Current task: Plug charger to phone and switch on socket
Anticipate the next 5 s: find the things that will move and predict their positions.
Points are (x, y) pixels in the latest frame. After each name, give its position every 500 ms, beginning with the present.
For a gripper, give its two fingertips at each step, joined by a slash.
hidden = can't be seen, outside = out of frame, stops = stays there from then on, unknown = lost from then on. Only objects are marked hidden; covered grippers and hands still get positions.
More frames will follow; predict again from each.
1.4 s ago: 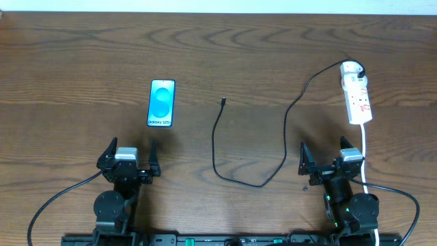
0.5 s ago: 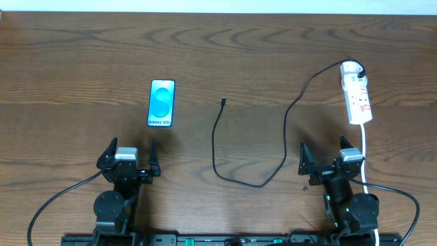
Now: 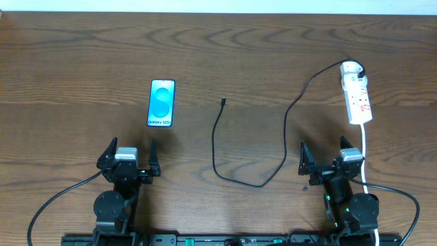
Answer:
robot's left gripper: (117, 140)/(152, 142) (117, 140)/(152, 142) (117, 140)/(152, 142) (117, 140)/(152, 142) (116, 139)/(151, 142) (111, 117)/(149, 121) (126, 87)/(162, 93) (141, 85)/(172, 88) (148, 102)/(176, 102) (149, 98)/(176, 97) (148, 101)/(175, 100)

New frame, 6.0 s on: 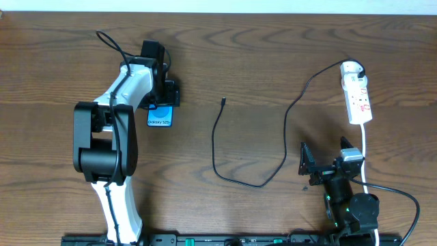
blue-screen smartphone: (161, 103) (161, 102) (160, 101) (160, 101) (163, 106) (168, 105) (172, 105) (176, 104) (184, 102) (193, 99) (197, 97)
robot's left gripper: (150, 105)/(175, 104) (152, 105)/(173, 104) (150, 103)/(171, 101) (152, 102)/(174, 95) (154, 106)/(175, 97) (164, 108)/(183, 97) (171, 111)/(188, 95) (172, 111)/(188, 94) (184, 112)/(198, 93) (200, 112)/(209, 88) (205, 112)/(211, 87)

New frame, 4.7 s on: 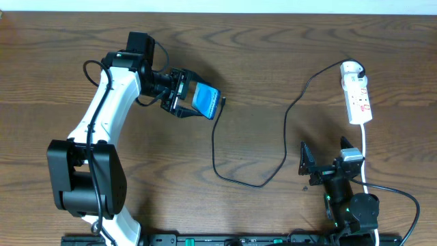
blue-screen smartphone: (197, 98) (197, 97) (189, 101) (174, 108) (172, 109) (171, 109) (175, 109) (186, 110) (194, 110) (197, 111) (199, 114)
robot's left gripper: (204, 112)/(211, 87) (205, 112)/(211, 87) (194, 113)/(202, 90) (169, 118)/(180, 97) (164, 118)/(178, 99) (164, 118)/(178, 99) (165, 119)/(178, 99) (180, 121)/(192, 100) (189, 119)/(201, 99) (194, 121)/(206, 101) (194, 121)/(206, 101)
robot's right gripper: (303, 142)/(339, 138) (303, 142)/(339, 138) (303, 142)/(339, 138) (303, 142)/(339, 138) (298, 145)/(331, 138) (290, 132)/(322, 121) (273, 105)/(300, 96) (245, 100)/(263, 100) (221, 107)/(237, 112) (207, 111)/(222, 115) (197, 112)/(207, 113)

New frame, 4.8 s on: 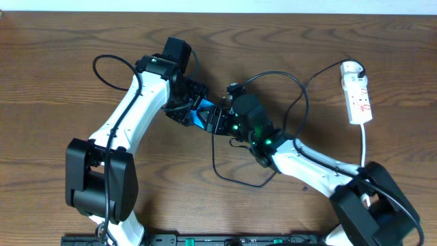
blue-screen smartphone: (197, 111) (201, 118) (214, 109) (233, 74) (225, 66) (220, 66) (219, 60) (218, 52) (210, 52) (188, 63) (161, 68)
robot's left gripper: (194, 121)/(206, 101) (195, 120)/(207, 100) (195, 120)/(207, 101) (206, 91)/(223, 67) (216, 79)/(225, 56) (217, 72)/(221, 60) (219, 64)/(219, 62) (220, 48)/(220, 47) (212, 45)/(212, 44) (192, 61)/(192, 60) (146, 63)/(146, 62)
robot's right gripper: (198, 112)/(212, 114) (202, 112)/(203, 112) (215, 105)/(215, 105) (244, 68)/(244, 68) (232, 68)/(232, 68) (228, 67)/(228, 67) (226, 67)/(226, 68) (225, 63)/(224, 70) (230, 54)/(234, 69) (230, 83)/(249, 94) (229, 96)/(258, 101)

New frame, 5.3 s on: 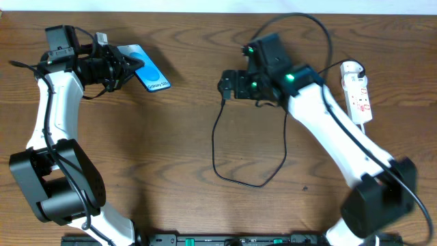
black charger cable: (284, 128) (284, 128) (284, 128) (284, 128) (285, 128) (289, 129) (292, 131) stops
robot's right gripper: (219, 87)/(250, 88) (213, 90)/(228, 92) (216, 101)/(227, 102) (219, 103)/(227, 104) (224, 104)/(224, 104) (229, 111)/(229, 111) (230, 106)/(230, 106) (232, 108)/(232, 108) (230, 114)/(230, 114) (227, 116)/(227, 116) (221, 107)/(221, 107)

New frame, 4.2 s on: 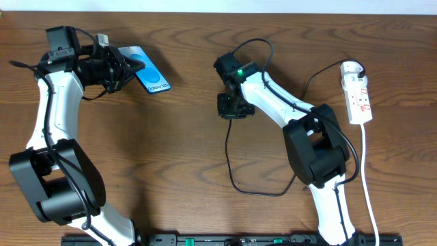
blue-screen smartphone: (145, 70) (148, 66) (151, 62) (154, 58) (168, 60) (170, 53) (167, 39) (165, 29) stops
black charger cable: (292, 131) (292, 132) (292, 133) (292, 134) (287, 129) (280, 127) (275, 123) (272, 118) stops
robot's left gripper: (143, 65)/(143, 64) (143, 65)/(143, 64) (148, 63)/(149, 62) (155, 54)/(155, 53) (170, 56)/(170, 56) (170, 49)/(170, 48) (168, 33)/(168, 33) (166, 24)/(166, 24) stops
robot's right gripper: (228, 117)/(232, 117) (224, 113)/(224, 113) (226, 95)/(226, 95) (230, 114)/(230, 114) (202, 102)/(202, 102) (185, 98)/(185, 98) (181, 92)/(181, 92) (181, 82)/(181, 82) (181, 78)/(181, 78) stops

